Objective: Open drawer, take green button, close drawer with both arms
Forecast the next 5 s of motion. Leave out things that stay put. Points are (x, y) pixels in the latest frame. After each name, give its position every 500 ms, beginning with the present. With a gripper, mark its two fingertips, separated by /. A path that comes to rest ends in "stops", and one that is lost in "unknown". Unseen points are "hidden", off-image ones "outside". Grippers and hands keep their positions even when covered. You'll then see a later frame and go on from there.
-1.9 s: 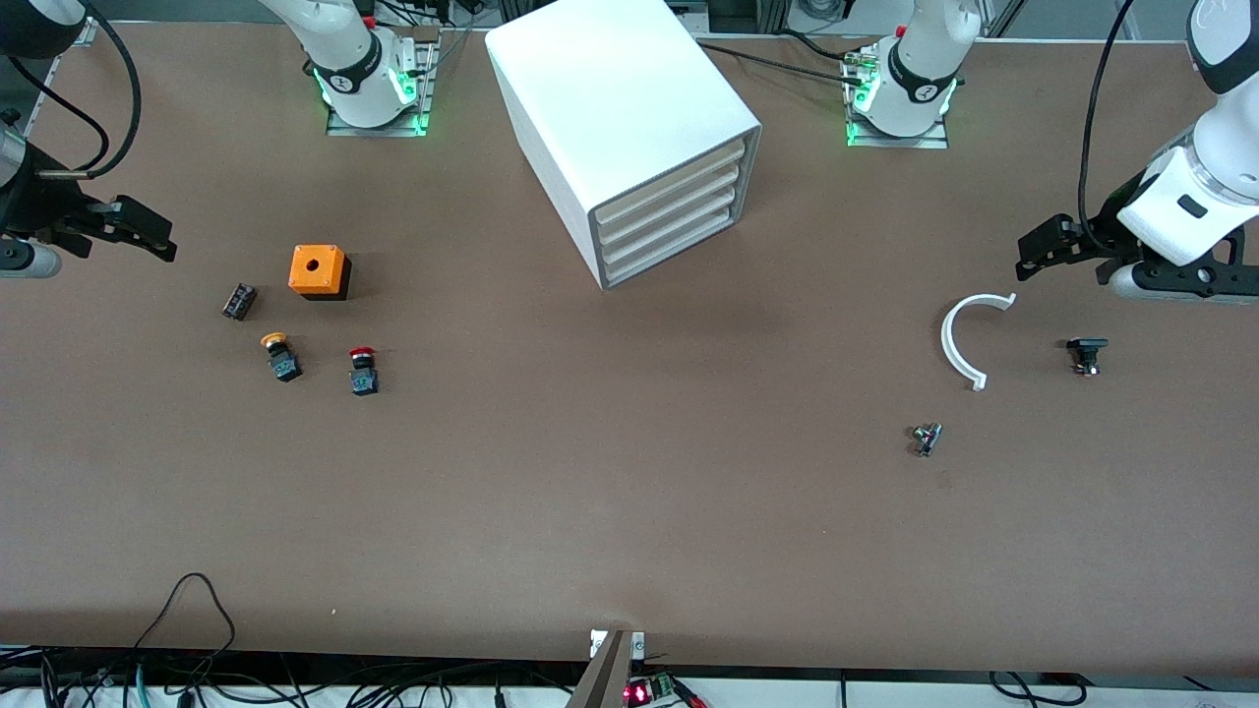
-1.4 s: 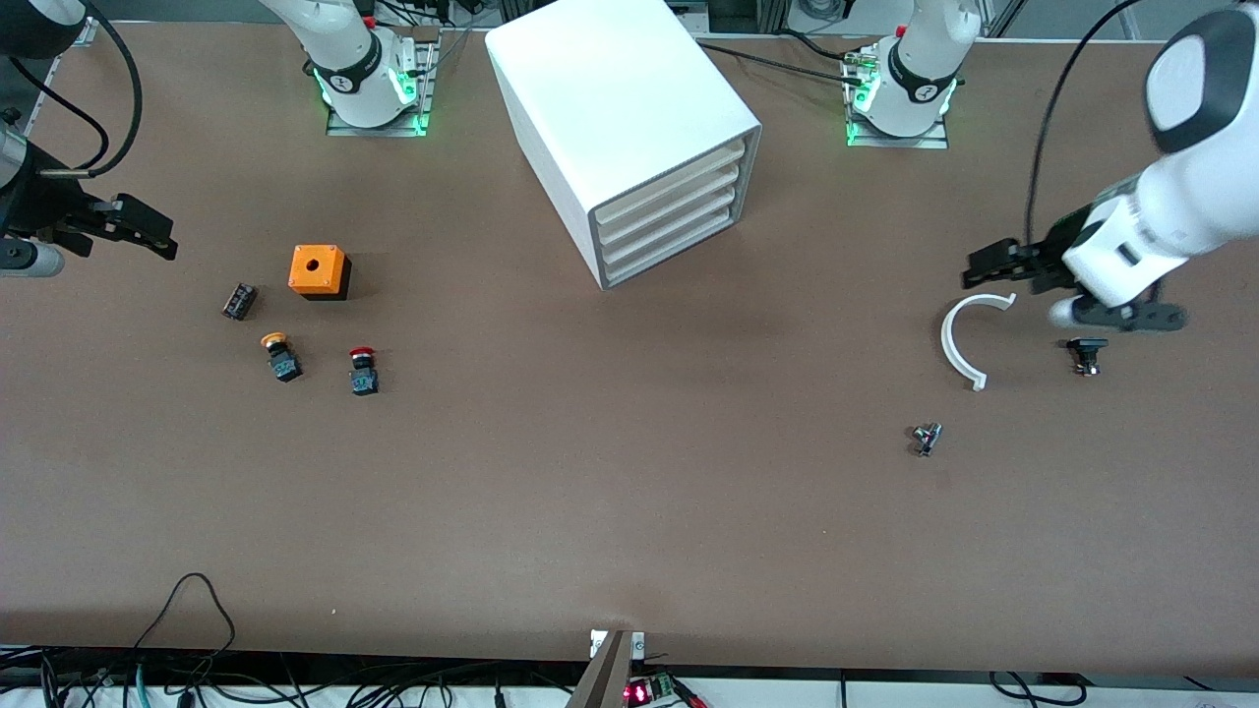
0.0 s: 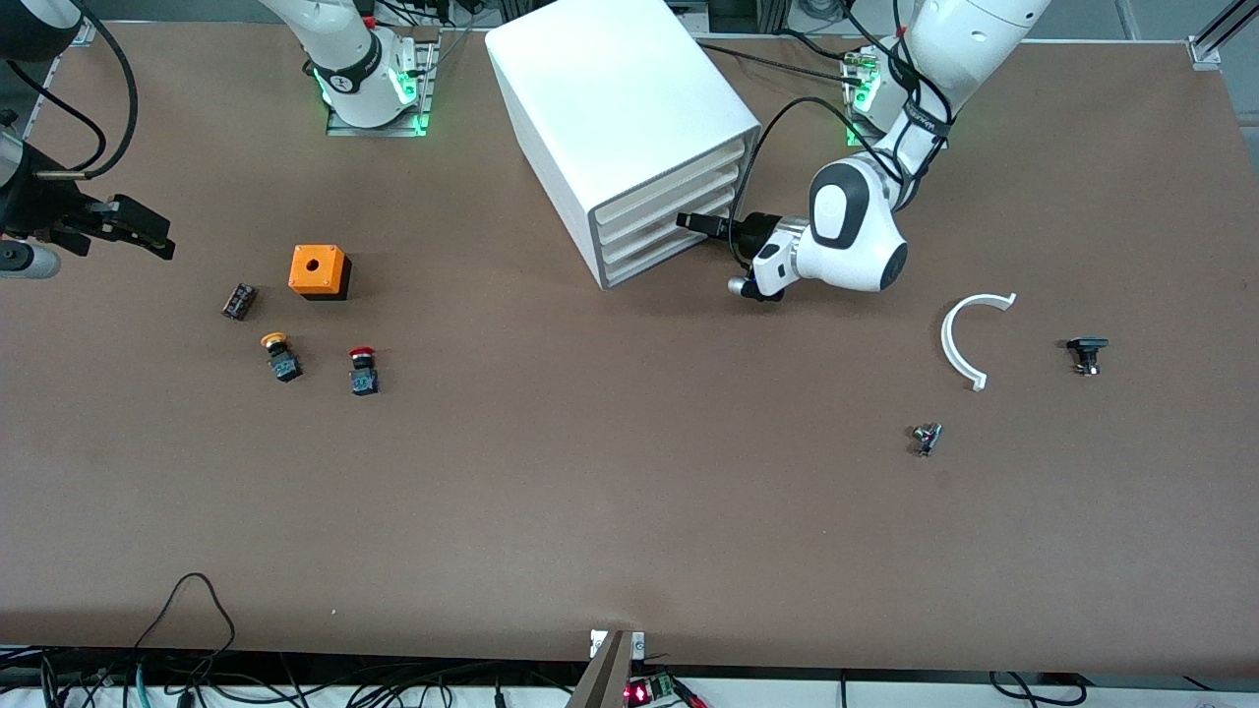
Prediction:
white bottom drawer: (641, 201) (641, 201) (650, 210) (693, 260) (698, 271) stops
robot's left gripper: (678, 221)/(708, 229) (672, 213)/(693, 218) (687, 245)/(698, 247) (732, 311)/(746, 313) (810, 352)/(847, 361) (960, 312)/(1016, 338) (1053, 249)/(1130, 269) stops
robot's right gripper: (90, 249)/(168, 253) (95, 251)/(172, 255) (198, 265)/(272, 257) (307, 297)/(377, 278) (392, 322)/(460, 294) (560, 318)/(614, 274) (654, 318)/(676, 261) (688, 294)/(694, 240) (680, 309)/(685, 257) (685, 312)/(690, 261) (691, 314)/(693, 265)

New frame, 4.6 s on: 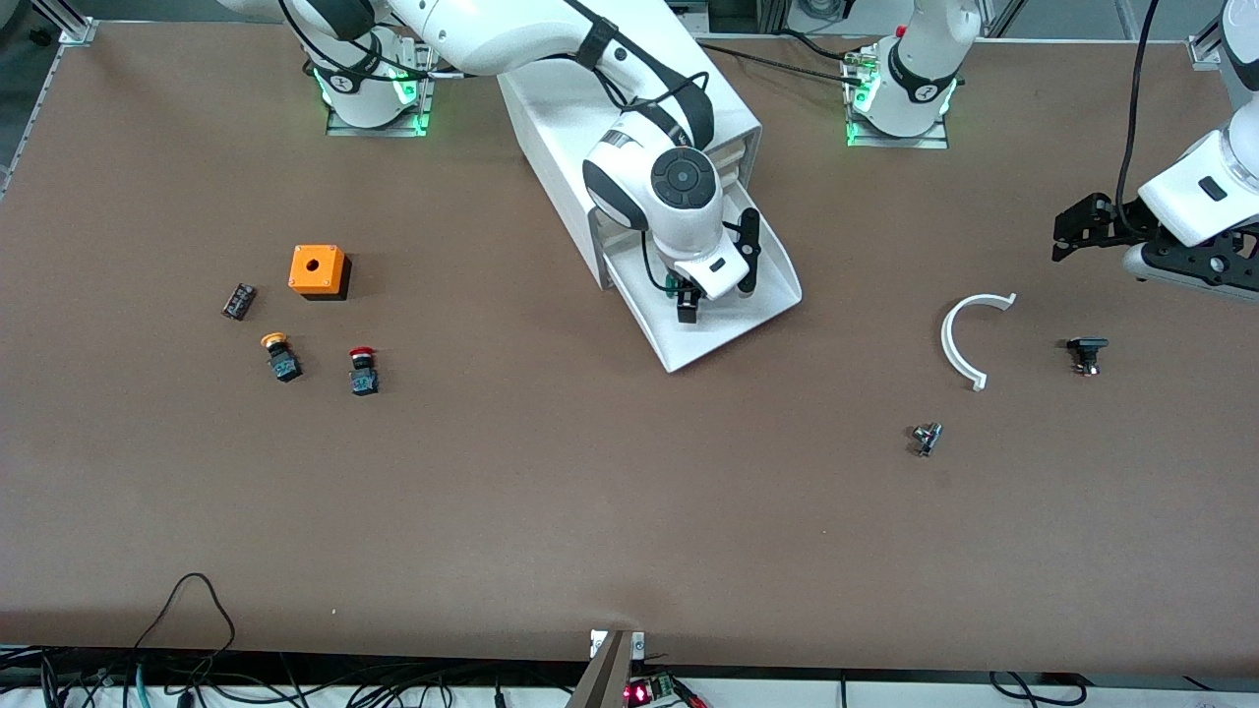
white bottom drawer: (698, 271) (698, 271) (698, 271) (698, 271) (698, 271) (698, 271) (698, 271) (682, 248) (657, 216) (641, 201) (641, 201)
green push button: (690, 285) (690, 285) (690, 285) (691, 285) (656, 298) (592, 320) (525, 341) (482, 351) (460, 354) stops
robot's left gripper: (1056, 256)/(1133, 274) (1056, 256)/(1132, 274) (1055, 256)/(1132, 274) (1055, 258)/(1132, 276) (1045, 286)/(1122, 303) (917, 365)/(978, 367) (781, 386)/(830, 373) (721, 353)/(766, 338) (677, 282)/(724, 275) (665, 263)/(713, 259) (738, 331)/(788, 316)
robot's right gripper: (688, 313)/(692, 262) (691, 314)/(693, 265) (693, 307)/(693, 275) (695, 302)/(696, 279) (699, 306)/(700, 281) (582, 377)/(598, 353) (495, 383)/(520, 370) (426, 386)/(451, 380) (436, 362)/(461, 361) (405, 357)/(457, 362) (335, 337)/(401, 347)

